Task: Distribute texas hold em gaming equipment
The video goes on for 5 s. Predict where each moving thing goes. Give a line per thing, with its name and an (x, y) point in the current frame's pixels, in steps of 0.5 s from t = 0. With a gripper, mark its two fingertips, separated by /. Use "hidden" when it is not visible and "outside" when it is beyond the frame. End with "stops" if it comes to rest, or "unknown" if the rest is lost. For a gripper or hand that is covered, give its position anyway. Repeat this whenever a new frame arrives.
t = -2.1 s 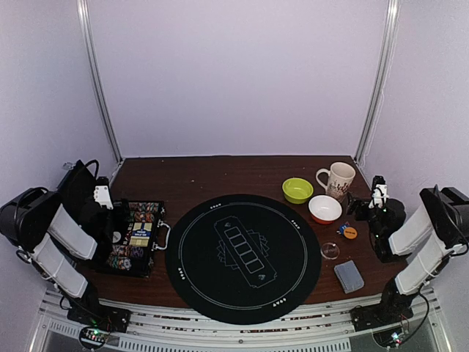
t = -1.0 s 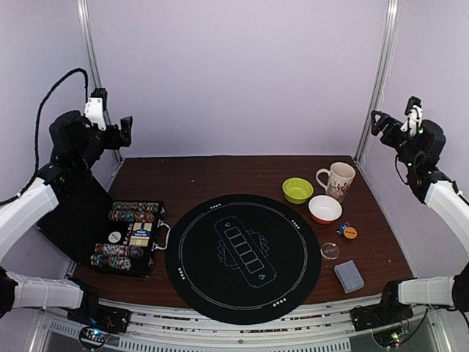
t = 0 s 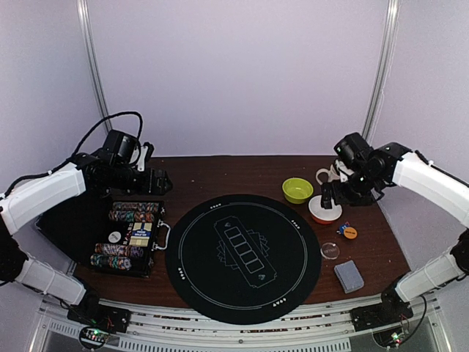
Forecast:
clear dealer button: (330, 251) (330, 251) (330, 251) (331, 250) (308, 254) (237, 263) (190, 269) stops
robot's left gripper: (147, 188)/(172, 186) (150, 179)/(175, 179) (150, 176)/(175, 176) (150, 175)/(175, 176) (148, 166)/(173, 167) (149, 170)/(174, 170) (147, 169)/(172, 169) (145, 163)/(171, 164) (145, 158)/(171, 160) stops
robot's right gripper: (322, 204)/(351, 202) (320, 247)/(346, 246) (320, 249)/(340, 248) (322, 247)/(338, 246) (315, 246)/(333, 244) (198, 256)/(214, 246) (182, 273)/(196, 260) (200, 237)/(227, 220) (356, 199)/(380, 212) (346, 224)/(365, 234) (343, 227)/(360, 236)

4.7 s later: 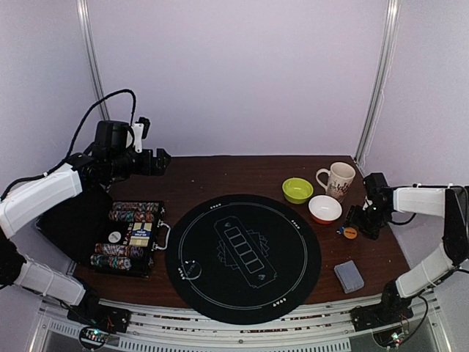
orange big blind button: (350, 232) (351, 233) (351, 234) (351, 239) (352, 243) (351, 243) (351, 243) (345, 241) (341, 240) stops
robot's right gripper: (345, 225)/(363, 234) (343, 227)/(359, 235) (345, 230)/(359, 237) (347, 230)/(358, 236) (343, 235)/(363, 242) (343, 239)/(361, 242) (345, 239)/(358, 241) (349, 240)/(360, 242) (342, 223)/(358, 225) (339, 225)/(359, 228) (341, 227)/(356, 230)

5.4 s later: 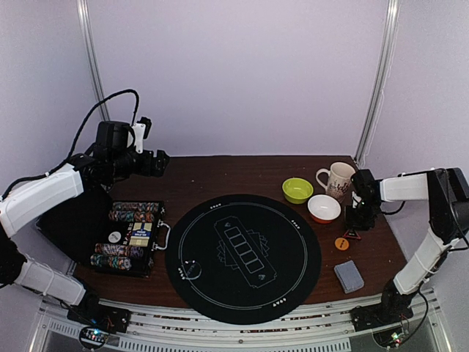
blue small blind button: hidden (355, 221) (354, 222) (354, 222) (354, 223) (352, 220) (350, 212) (356, 206) stops
robot's right gripper: (347, 227)/(355, 228) (347, 220)/(359, 221) (346, 218)/(367, 221) (346, 218)/(360, 221) (349, 219)/(361, 221) (356, 212)/(368, 214) (354, 180)/(365, 183) (362, 193)/(378, 197) (349, 205)/(366, 209) (350, 206)/(361, 208) (351, 206)/(362, 208)

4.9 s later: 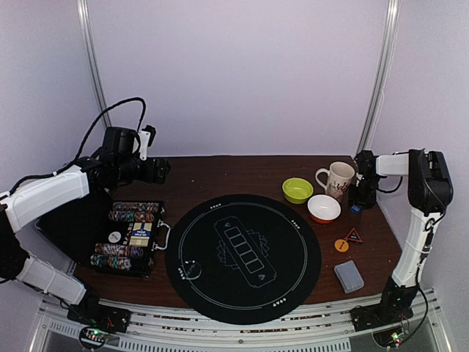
blue small blind button: (356, 208) (362, 210) (365, 210) (372, 212) (379, 213) (381, 213) stops
robot's right gripper: (351, 206)/(362, 208) (354, 209)/(364, 210) (356, 209)/(370, 212) (367, 210)/(378, 213) (375, 214)/(386, 217) (375, 214)/(390, 219) (375, 211)/(393, 219) (375, 210)/(389, 218) (375, 209)/(386, 216) (377, 209)/(385, 214) (380, 210)/(389, 215)

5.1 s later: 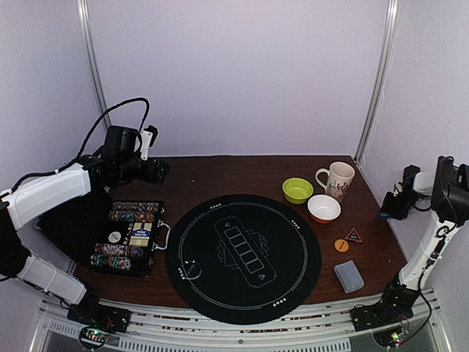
blue small blind button: (384, 215) (382, 215) (381, 215) (381, 215) (380, 214) (380, 214) (379, 214) (381, 214) hidden hidden (322, 135)
robot's right gripper: (381, 210)/(390, 215) (382, 213)/(390, 217) (379, 210)/(387, 217) (380, 210)/(387, 217) (381, 211)/(386, 216) (383, 212)/(386, 216) (384, 212)/(386, 214) (386, 211)/(386, 212) (392, 202)/(392, 203) (391, 160)/(392, 161) (319, 123)/(320, 123)

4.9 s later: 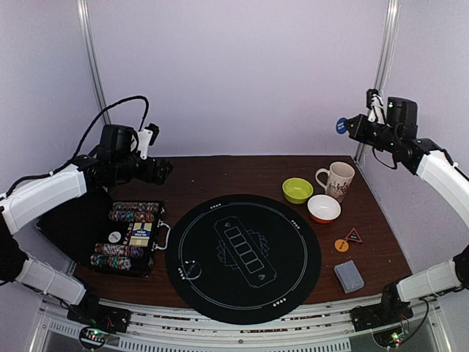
blue small blind button: (341, 125) (254, 170) (234, 191) (209, 209) (201, 208) stops
robot's left gripper: (147, 160)/(172, 168) (154, 169)/(178, 176) (157, 176)/(181, 183) (151, 180)/(176, 186) stops
robot's right gripper: (345, 124)/(345, 124) (259, 162)/(259, 162) (231, 184)/(232, 184) (210, 207)/(210, 207) (204, 204)/(204, 204) (202, 205)/(211, 207) (242, 190)/(271, 186) (322, 236)/(351, 235) (332, 245)/(353, 247) stops

